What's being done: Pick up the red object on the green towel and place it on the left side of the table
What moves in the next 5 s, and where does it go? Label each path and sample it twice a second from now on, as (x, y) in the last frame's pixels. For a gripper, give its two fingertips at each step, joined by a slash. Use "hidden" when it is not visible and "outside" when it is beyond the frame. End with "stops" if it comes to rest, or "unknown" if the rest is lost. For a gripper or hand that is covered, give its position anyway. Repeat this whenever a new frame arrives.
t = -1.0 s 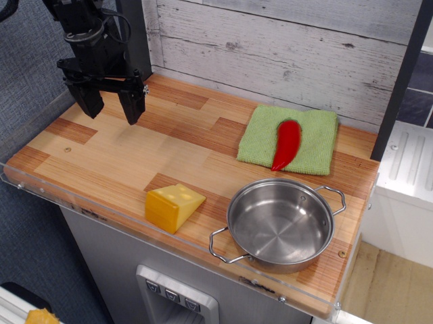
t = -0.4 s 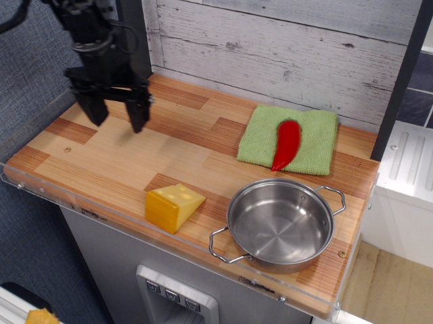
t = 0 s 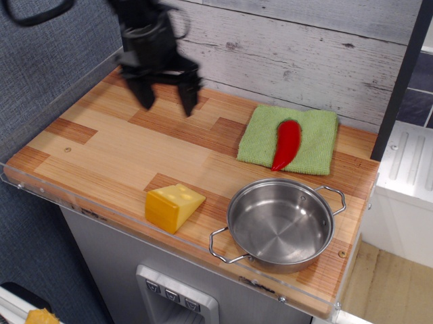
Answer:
red chili pepper: (288, 143) (288, 143) (288, 143) (288, 143) (288, 143) (286, 145) (286, 145) (277, 137) (265, 120) (221, 103) (160, 100)
black robot gripper: (148, 109)/(189, 115) (228, 93)/(270, 102) (248, 110)/(290, 124) (259, 122)/(298, 136) (273, 131)/(303, 144) (273, 135)/(303, 147) (273, 136)/(304, 148) (271, 129)/(297, 138) (259, 112)/(286, 119) (213, 95)/(240, 100) (150, 92)/(178, 96)

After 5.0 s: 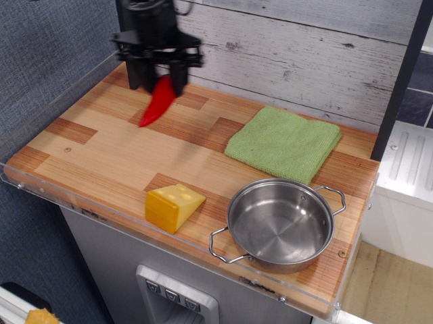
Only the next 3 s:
red chili pepper: (160, 100) (119, 118) (99, 138) (101, 140) (99, 142) stops
black robot gripper: (150, 92)/(178, 96) (110, 111)/(136, 112) (88, 134)/(114, 132) (83, 137)/(116, 132) (77, 140)/(116, 135) (70, 128)/(112, 125) (72, 110)/(116, 110)

